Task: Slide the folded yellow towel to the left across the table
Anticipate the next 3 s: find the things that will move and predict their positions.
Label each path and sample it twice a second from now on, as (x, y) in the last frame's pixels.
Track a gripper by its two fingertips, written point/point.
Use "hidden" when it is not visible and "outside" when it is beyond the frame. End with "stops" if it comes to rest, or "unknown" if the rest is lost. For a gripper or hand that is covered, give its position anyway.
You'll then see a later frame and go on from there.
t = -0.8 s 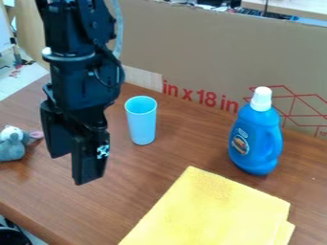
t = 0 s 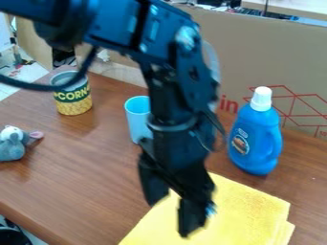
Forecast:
folded yellow towel: (211, 231) (211, 231) (197, 231) (165, 225) (136, 218) (111, 212) (86, 205)
black robot gripper: (157, 202)/(191, 233) (188, 227)/(226, 243) (183, 236)/(220, 243) (153, 233)/(188, 243) (126, 223)/(158, 238) (101, 213)/(131, 230) (76, 203)/(103, 221)

